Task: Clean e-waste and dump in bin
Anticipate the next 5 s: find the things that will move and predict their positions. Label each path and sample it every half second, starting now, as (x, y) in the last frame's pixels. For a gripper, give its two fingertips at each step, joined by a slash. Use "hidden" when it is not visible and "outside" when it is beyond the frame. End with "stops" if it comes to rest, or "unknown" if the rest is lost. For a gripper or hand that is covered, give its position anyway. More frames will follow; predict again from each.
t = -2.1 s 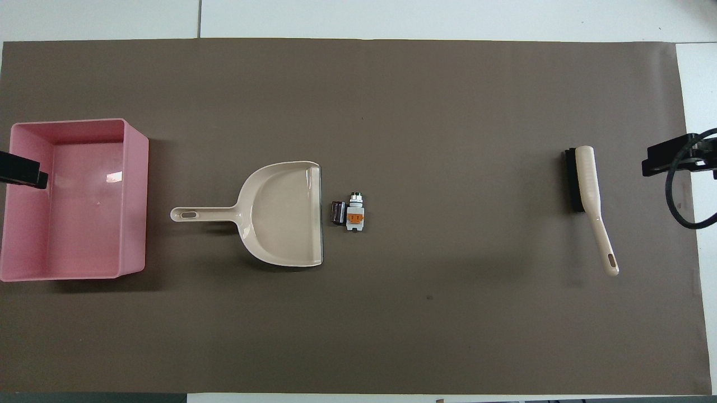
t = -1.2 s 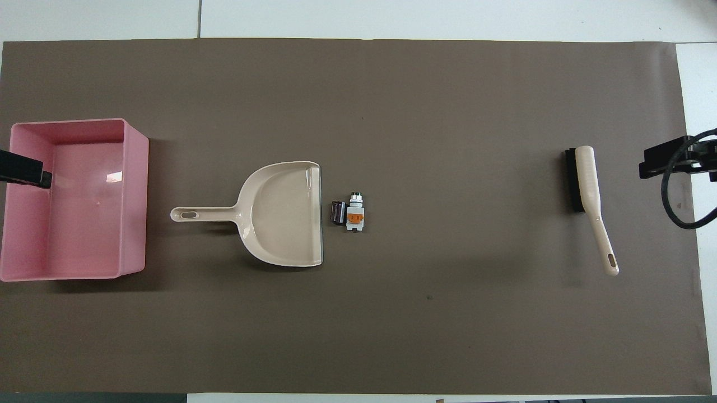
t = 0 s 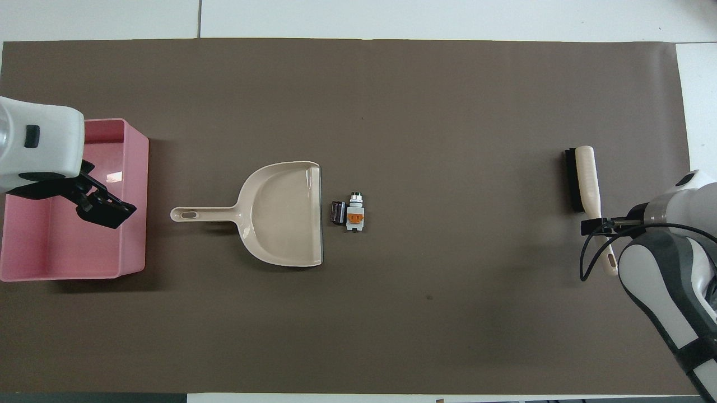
beige dustpan: (267, 214) (267, 214) (267, 214) (267, 214) (267, 214) (267, 214) (267, 213) (268, 215) (270, 218) (273, 222) (276, 225)
beige hand brush with black bristles: (590, 201) (590, 201) (591, 201) (591, 201) (578, 199) (491, 212) (427, 227) (386, 228) (349, 238) (301, 262) (326, 252)
black capacitor: (338, 213) (338, 213) (338, 213) (338, 213) (338, 213) (338, 213) (338, 213) (336, 212) (316, 212) (262, 213) (278, 217)
grey push-button switch: (355, 213) (355, 213) (355, 213) (355, 213) (355, 213) (355, 213) (355, 213) (352, 214) (332, 222) (277, 245) (278, 246)
robot's left gripper: (126, 209)/(87, 170) (188, 215)/(171, 169) (206, 225)/(198, 181) (208, 234)/(203, 192) (210, 236)/(205, 197) (213, 238)/(209, 201) (213, 226)/(211, 212) (216, 227)/(215, 213) (216, 229)/(215, 215) (215, 229)/(215, 215) (219, 228)/(221, 214)
robot's right gripper: (628, 230)/(585, 229) (616, 235)/(579, 235) (610, 237)/(581, 236) (599, 237)/(588, 237) (593, 233)/(581, 234) (506, 241)/(494, 243) (437, 265)/(425, 268) (400, 265)/(389, 267) (366, 274)/(355, 277) (311, 302)/(299, 303) (323, 302)/(311, 304)

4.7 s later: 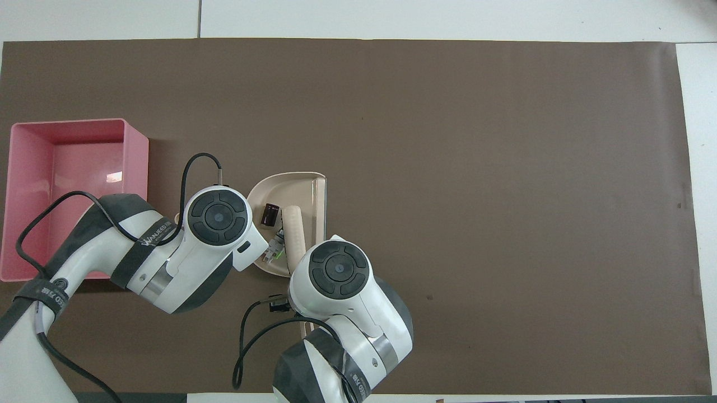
beige dustpan: (274, 224) (277, 225) (275, 207) (240, 182) (147, 149) (57, 158) (11, 176) (1, 181) (0, 181) (0, 182) (0, 171)
beige hand brush with black bristles: (297, 263) (353, 243) (477, 206) (570, 187) (597, 196) (600, 210) (602, 216) stops
black capacitor: (270, 215) (284, 219) (272, 201) (235, 178) (146, 148) (51, 154) hidden hidden (114, 188) hidden hidden
grey push-button switch: (274, 245) (281, 247) (280, 230) (245, 208) (151, 182) (58, 188) hidden hidden (35, 202) (97, 206) (97, 206)
robot's left gripper: (216, 227)/(217, 213) (223, 227)/(224, 214) (238, 221)/(238, 207) (199, 199)/(199, 184) (92, 176)/(90, 159) outside outside outside outside outside outside
robot's right gripper: (309, 303)/(297, 304) (365, 286)/(351, 288) (497, 235)/(483, 236) (588, 223)/(576, 223) (606, 232)/(595, 232) (614, 247)/(603, 247) (616, 251)/(605, 252) (627, 252)/(594, 255) (657, 203)/(608, 209) outside/(660, 178) outside/(668, 174)

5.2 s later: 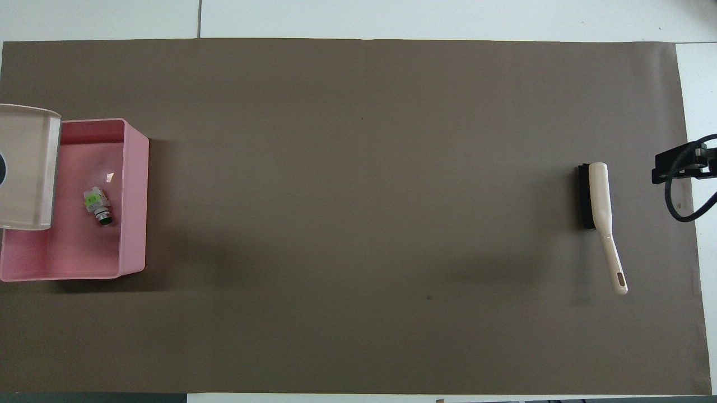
beige dustpan: (0, 165) (1, 158) (60, 160) (172, 181) (259, 202) (265, 206) (276, 208) stops
robot's left gripper: outside outside outside (111, 182)/(112, 165) (198, 200)/(199, 185) (203, 206)/(204, 191) (222, 208)/(223, 194) (224, 210)/(226, 192) (207, 216)/(209, 173) (169, 219)/(160, 174) (102, 218)/(77, 179)
robot's right gripper: outside/(659, 176) outside/(656, 180) (709, 187)/(644, 179) (714, 186)/(647, 178) (716, 184)/(648, 177) (710, 180)/(642, 173) (705, 179)/(637, 174) (716, 175)/(647, 170) (708, 169)/(638, 166) (707, 169)/(638, 166) (703, 175)/(635, 171)

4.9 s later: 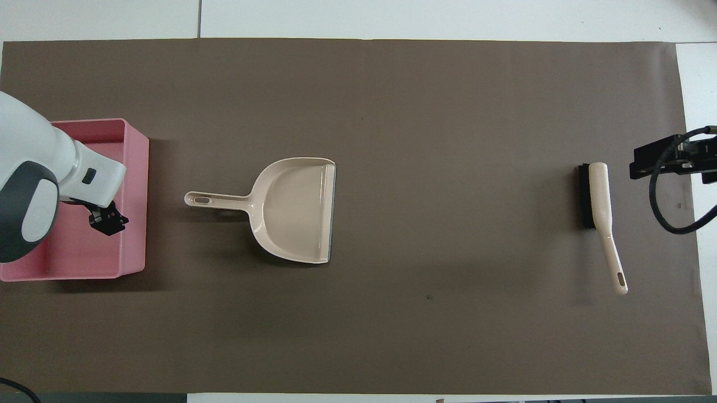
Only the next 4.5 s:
robot's left gripper: (119, 219)/(100, 178) (97, 207)/(48, 188) (72, 191)/(13, 189) (26, 172)/outside (45, 186)/outside (51, 190)/outside (38, 184)/outside (41, 185)/outside (42, 187)/outside (44, 190)/outside

